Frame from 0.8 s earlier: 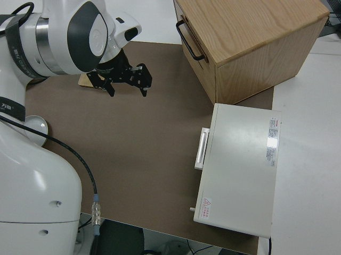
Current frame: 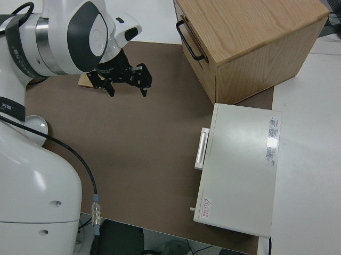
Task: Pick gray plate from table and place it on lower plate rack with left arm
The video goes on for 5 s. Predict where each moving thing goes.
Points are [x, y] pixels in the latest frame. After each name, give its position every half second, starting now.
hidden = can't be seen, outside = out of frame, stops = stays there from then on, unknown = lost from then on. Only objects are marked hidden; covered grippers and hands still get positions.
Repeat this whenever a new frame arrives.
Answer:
gray plate: [32, 132] [32, 132] [32, 132] [32, 132] [32, 132] [32, 132] [32, 132] [32, 132] [30, 130] [23, 121] [15, 113]

